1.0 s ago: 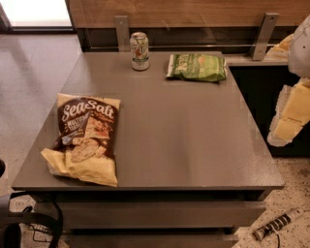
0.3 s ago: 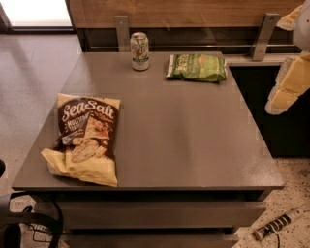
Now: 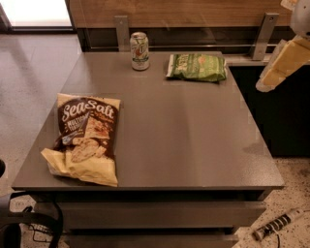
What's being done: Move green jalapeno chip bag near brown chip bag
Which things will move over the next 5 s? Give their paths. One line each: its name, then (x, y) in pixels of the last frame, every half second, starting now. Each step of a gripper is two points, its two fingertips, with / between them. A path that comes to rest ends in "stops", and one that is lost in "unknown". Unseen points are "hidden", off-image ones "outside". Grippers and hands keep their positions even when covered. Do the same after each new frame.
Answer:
robot gripper: (262, 88)/(282, 3) (237, 71)/(270, 1) (212, 62)/(249, 6) (209, 63)/(245, 8) (201, 67)/(234, 17) (190, 72)/(220, 29) (180, 81)/(206, 45) (177, 79)/(197, 55) (182, 72)/(189, 62) (184, 71)/(191, 61) (191, 70)/(198, 59)

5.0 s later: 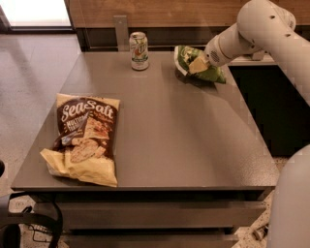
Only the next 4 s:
green jalapeno chip bag: (199, 64) (210, 60) (212, 62) (195, 96) (183, 121) (182, 118) (182, 116) (173, 129) (173, 129)
robot gripper: (191, 70)/(198, 59) (201, 67)/(207, 54) (203, 71)/(210, 57) (190, 109)/(195, 92) (181, 137)/(187, 111) (179, 134)/(187, 109) (179, 132)/(186, 107) (172, 153)/(199, 87) (175, 149)/(204, 84)

